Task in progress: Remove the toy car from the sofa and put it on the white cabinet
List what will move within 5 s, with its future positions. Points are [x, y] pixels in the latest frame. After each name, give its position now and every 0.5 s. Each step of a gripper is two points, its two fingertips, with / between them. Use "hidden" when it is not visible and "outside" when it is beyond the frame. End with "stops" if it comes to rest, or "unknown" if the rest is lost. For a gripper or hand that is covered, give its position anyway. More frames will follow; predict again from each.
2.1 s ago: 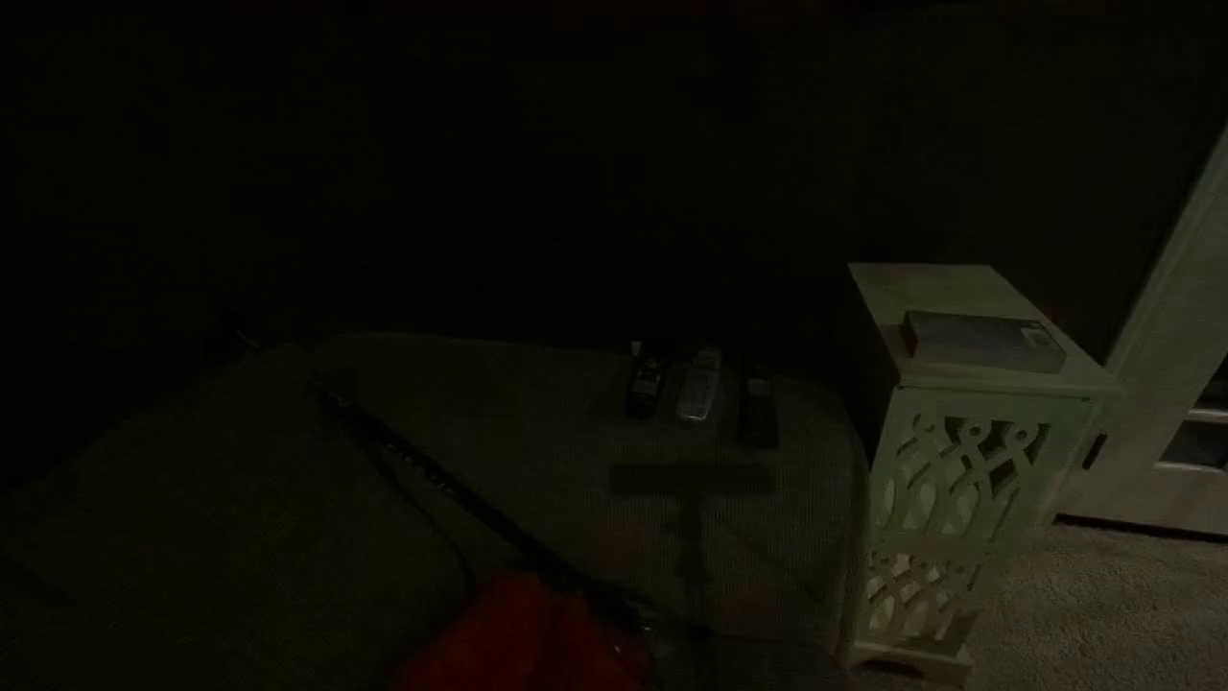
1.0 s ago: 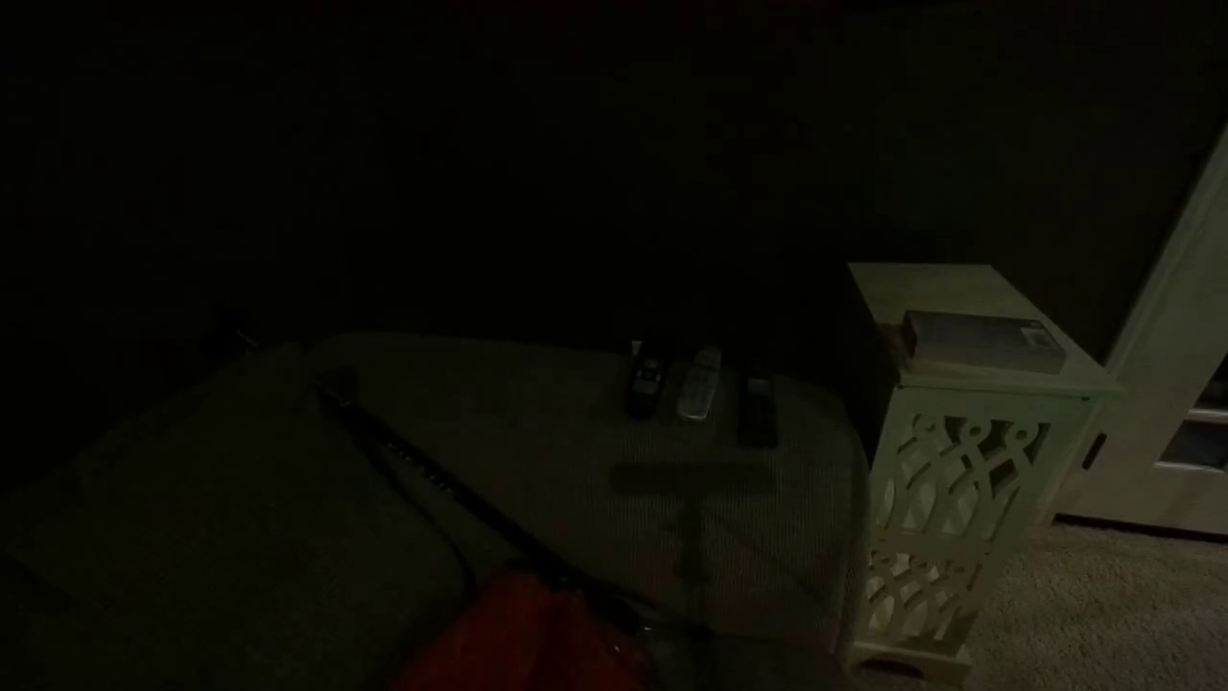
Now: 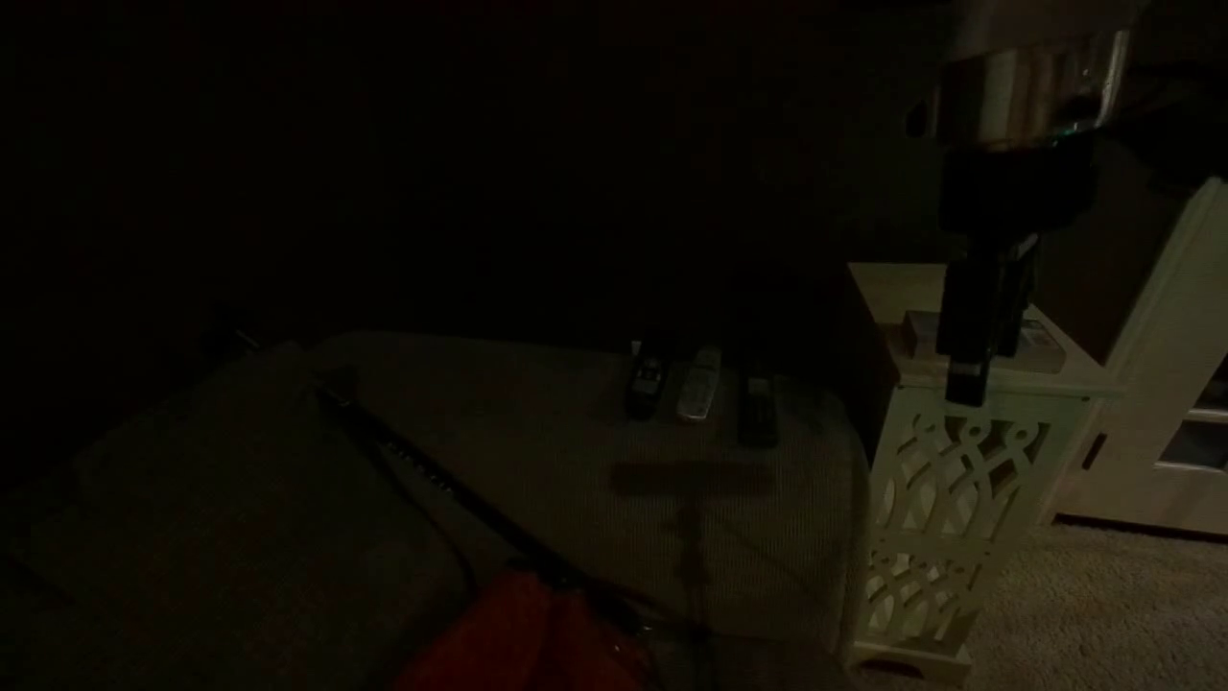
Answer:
dark toy car: hidden hidden hidden hidden hidden hidden hidden hidden hidden [737, 674] [718, 617]
gripper: [995, 352]/[961, 396] [945, 497]/[906, 535] [964, 611]/[939, 670] [944, 654]/outside outside outside outside outside outside [764, 684]/outside [759, 652]/[720, 685]

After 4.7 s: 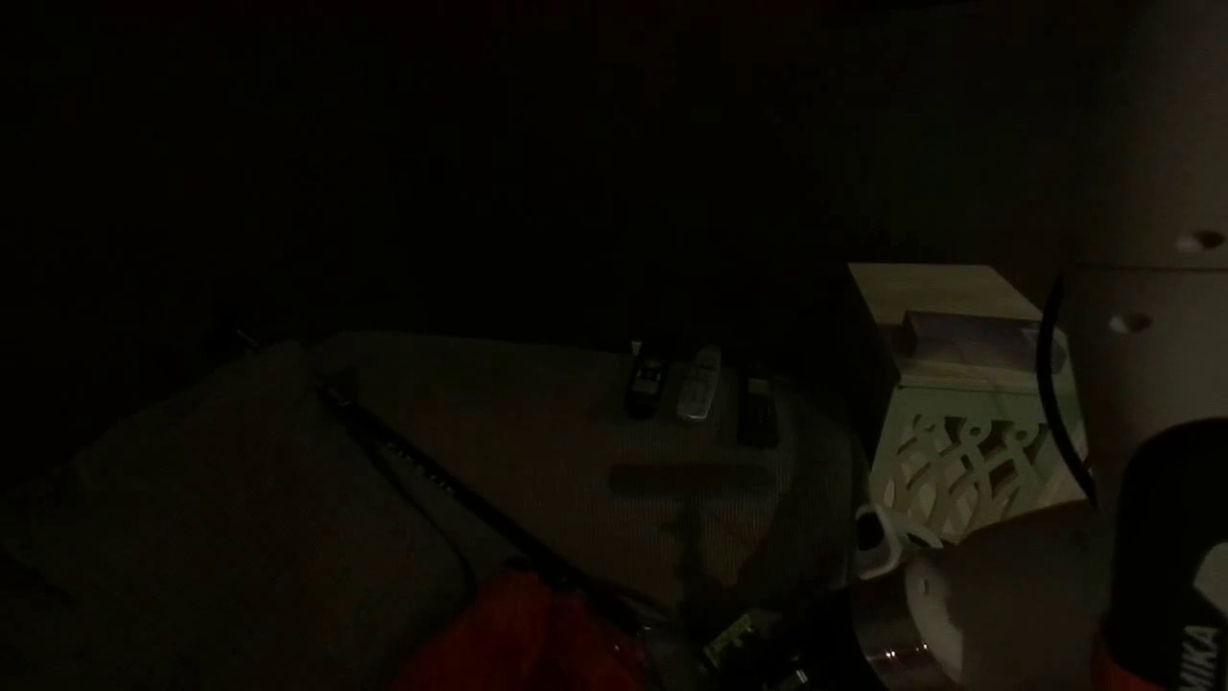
dark toy car: [735, 655] [703, 584] [726, 429] [739, 368] [792, 290] [857, 203] [913, 171] [956, 218] [998, 266] [999, 272] [984, 263]
gripper: [760, 657]/[722, 689] [734, 615]/[691, 638] [740, 433]/[693, 427] [753, 375]/[704, 359] [777, 280]/[733, 255] [873, 166]/[829, 139] [920, 202]/[874, 189] [926, 197]/[880, 186] [1017, 271]/[966, 265] [1053, 344]/[995, 340] [1011, 282]/[955, 273]

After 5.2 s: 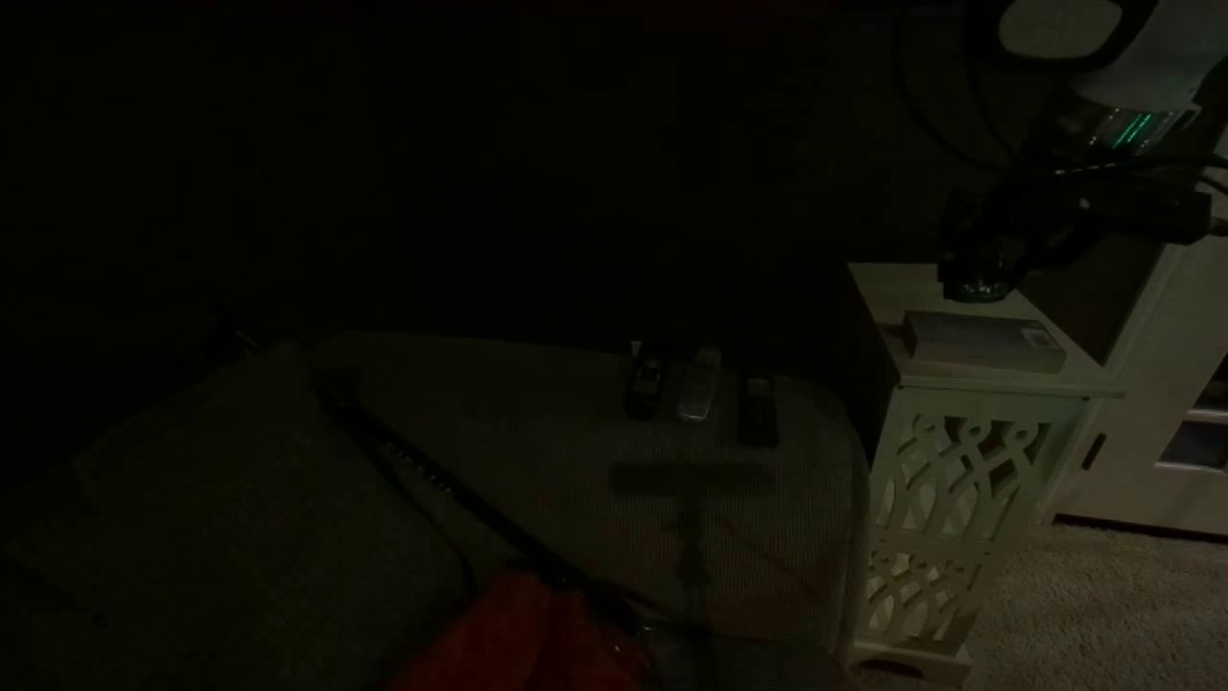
dark toy car: [979, 261] [950, 222] [952, 155] [952, 212] [954, 244] [956, 264] [959, 284] [951, 288] [943, 295] stops
gripper: [1005, 285]/[950, 275] [964, 249]/[920, 227] [967, 183]/[937, 156] [956, 238]/[937, 213] [946, 247]/[930, 221] [950, 273]/[938, 247] [970, 300]/[955, 278] [960, 304]/[949, 281] [952, 308]/[942, 285] [953, 314]/[942, 287] [953, 283]/[940, 250]

